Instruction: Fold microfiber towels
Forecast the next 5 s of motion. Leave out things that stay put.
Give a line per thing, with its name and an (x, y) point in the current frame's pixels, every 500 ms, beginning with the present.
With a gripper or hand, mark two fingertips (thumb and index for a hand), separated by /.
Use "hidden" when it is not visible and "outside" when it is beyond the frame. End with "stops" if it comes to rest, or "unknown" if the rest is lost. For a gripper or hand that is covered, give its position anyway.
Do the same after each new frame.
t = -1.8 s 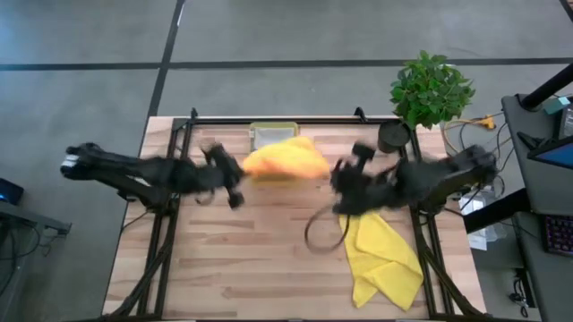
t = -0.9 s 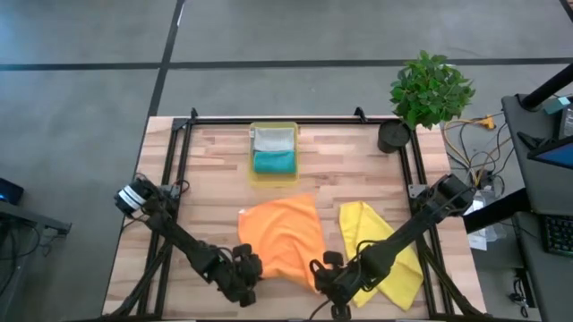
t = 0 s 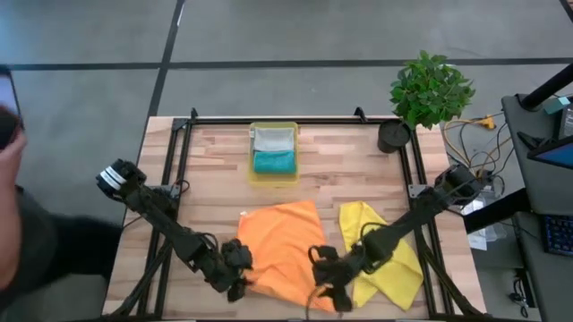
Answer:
orange microfiber towel: (285, 252) (290, 255) (287, 242) (288, 238) (289, 233) stops
passerby's right hand: (2, 150)/(22, 131) (59, 40)/(86, 32) outside outside outside outside outside outside outside outside outside
robot's left gripper: (253, 270)/(255, 284) (264, 239)/(264, 239) (273, 216)/(273, 216) (270, 218)/(270, 218) (261, 234)/(259, 241) (270, 233)/(268, 243) (272, 240)/(272, 241) stops
robot's right gripper: (318, 297)/(316, 287) (299, 266)/(299, 260) (300, 268)/(301, 263) (293, 234)/(296, 230) (294, 224)/(296, 220) (296, 230)/(298, 225) (300, 234)/(302, 230) (291, 226)/(293, 222) (286, 217)/(288, 214) stops

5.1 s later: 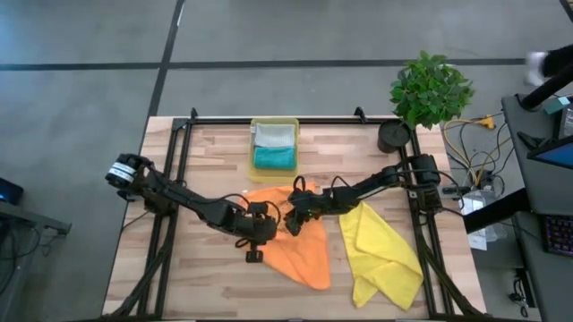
orange microfiber towel: (288, 233) (286, 234) (286, 235) (286, 237) (286, 239) (286, 240) (286, 240) (286, 242) (286, 245) (287, 238) (292, 231)
robot's left gripper: (272, 238)/(272, 238) (261, 261)/(261, 261) (248, 287)/(248, 287) (252, 288)/(252, 288) (252, 289)/(252, 289) (250, 288)/(250, 288) (245, 290)/(245, 290) (241, 302)/(241, 302) (245, 292)/(245, 292) (243, 274)/(243, 274) (247, 249)/(247, 249)
robot's right gripper: (285, 217)/(287, 214) (288, 215)/(291, 212) (288, 208)/(291, 205) (305, 231)/(306, 226) (332, 285)/(331, 278) (328, 296)/(326, 285) (329, 289)/(329, 288) (329, 294)/(329, 294) (326, 284)/(326, 284) (329, 263)/(329, 263) (333, 239)/(333, 239)

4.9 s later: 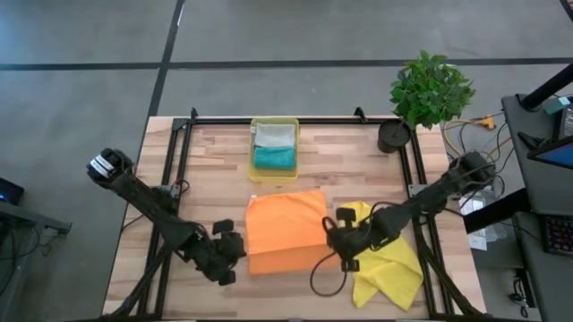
orange microfiber towel: (291, 233) (294, 226) (294, 226) (294, 226) (294, 226) (294, 226) (294, 226) (293, 226) (292, 225) (290, 222) (289, 218)
robot's left gripper: (246, 254)/(246, 254) (252, 230)/(252, 230) (262, 216)/(263, 220) (258, 221)/(261, 230) (262, 224)/(262, 224) (264, 223)/(264, 223) (266, 217)/(267, 221) (263, 220)/(264, 221) (261, 214)/(261, 214) (250, 207)/(250, 207) (249, 197)/(249, 197)
robot's right gripper: (332, 244)/(332, 244) (330, 224)/(330, 224) (329, 223)/(329, 223) (329, 223)/(329, 223) (329, 223)/(329, 223) (330, 223)/(330, 223) (330, 223)/(330, 223) (330, 223)/(330, 223) (329, 223)/(329, 223) (323, 207)/(323, 207) (322, 197)/(322, 197)

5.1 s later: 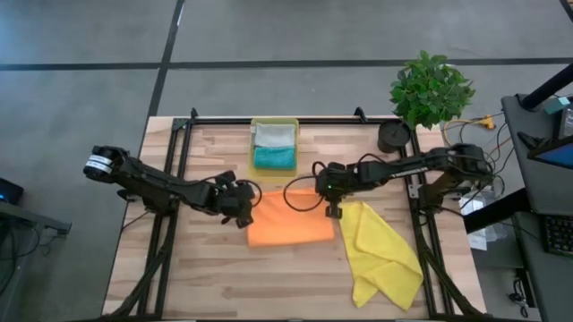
orange microfiber towel: (289, 217) (289, 215) (290, 215) (290, 215) (291, 215) (291, 214) (292, 217) (299, 235) (305, 253) (303, 251) (300, 250)
robot's left gripper: (249, 196)/(249, 196) (246, 195)/(246, 195) (248, 187)/(251, 194) (260, 175)/(264, 180) (263, 232)/(263, 239) (265, 220)/(268, 226) (262, 220)/(262, 220) (273, 254)/(273, 254) (298, 265)/(298, 265) (312, 223)/(312, 223) (320, 227)/(320, 227)
robot's right gripper: (322, 196)/(322, 196) (323, 188)/(323, 187) (321, 174)/(323, 169) (321, 180)/(323, 176) (326, 208)/(327, 203) (329, 229)/(331, 224) (332, 235)/(333, 231) (332, 236)/(333, 231) (336, 242)/(336, 238) (348, 262)/(348, 258) (353, 262)/(354, 259)

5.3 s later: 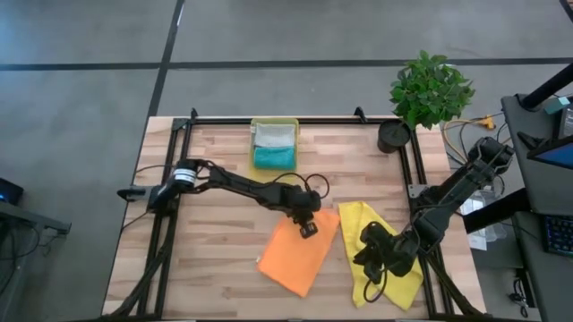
orange microfiber towel: (299, 249) (291, 239) (286, 233) (286, 233) (286, 233) (285, 234) (284, 235) (284, 236) (283, 236) (281, 241) (278, 254)
robot's left gripper: (310, 216)/(310, 216) (282, 201)/(282, 201) (276, 221)/(276, 221) (257, 281)/(257, 281) (262, 276)/(261, 281) (270, 264)/(266, 276) (267, 269)/(266, 269) (267, 268)/(267, 269) (268, 269)/(268, 270) (266, 280)/(266, 280) (263, 280)/(263, 280)
robot's right gripper: (353, 262)/(354, 258) (348, 250)/(349, 246) (334, 235)/(335, 231) (334, 234)/(335, 231) (335, 239)/(336, 236) (339, 251)/(340, 248) (332, 249)/(331, 245) (322, 269)/(315, 260) (312, 276)/(307, 272) (320, 273)/(320, 273) (320, 264)/(320, 264)

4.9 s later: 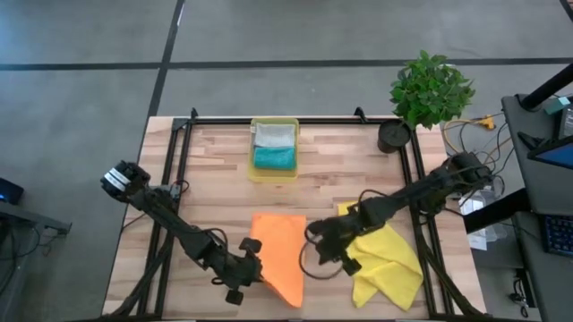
orange microfiber towel: (278, 254) (278, 254) (278, 247) (276, 244) (275, 238) (276, 233) (277, 225) (276, 222) stops
robot's left gripper: (263, 281)/(263, 281) (264, 276)/(264, 276) (264, 261)/(264, 261) (261, 247)/(261, 247) (259, 233)/(259, 233) (267, 218)/(267, 218) (269, 207)/(269, 207) (271, 210)/(271, 210) (274, 204)/(274, 204) (275, 197)/(275, 197) (275, 195)/(275, 195)
robot's right gripper: (322, 268)/(322, 268) (317, 263)/(317, 263) (298, 250)/(298, 250) (296, 254)/(296, 254) (293, 240)/(293, 240) (289, 238)/(289, 237) (281, 235)/(283, 227) (288, 234)/(289, 226) (287, 221)/(290, 214) (281, 208)/(285, 199) (277, 218)/(280, 210)

